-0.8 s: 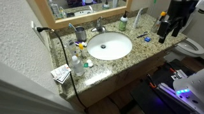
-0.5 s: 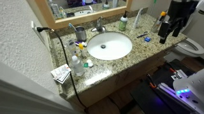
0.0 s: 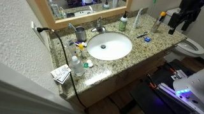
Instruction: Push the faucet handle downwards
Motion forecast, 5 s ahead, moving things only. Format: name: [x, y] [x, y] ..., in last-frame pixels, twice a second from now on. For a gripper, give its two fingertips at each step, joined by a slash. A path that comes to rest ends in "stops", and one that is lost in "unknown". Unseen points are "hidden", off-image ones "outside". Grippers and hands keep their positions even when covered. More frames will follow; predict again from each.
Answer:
gripper: [182, 30]/[171, 34] [187, 27]/[176, 30] [151, 20]/[142, 24] [144, 21]/[136, 25] [127, 11]/[118, 13] [121, 13]/[111, 14] [112, 19]/[103, 20] [112, 15]/[102, 16] [112, 9]/[102, 9] [108, 12]/[98, 12] [107, 13]/[98, 13]

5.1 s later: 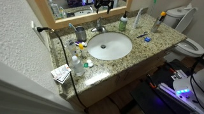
gripper: [107, 13]/[98, 13] [107, 18]/[98, 19] [105, 19]/[100, 20] [103, 21]/[101, 21] [105, 21]/[103, 21] [106, 16]/[98, 15] [106, 18]/[97, 19] [104, 18]/[98, 18] [103, 18]/[101, 18] [104, 24]/[101, 24] [105, 24]/[101, 25]

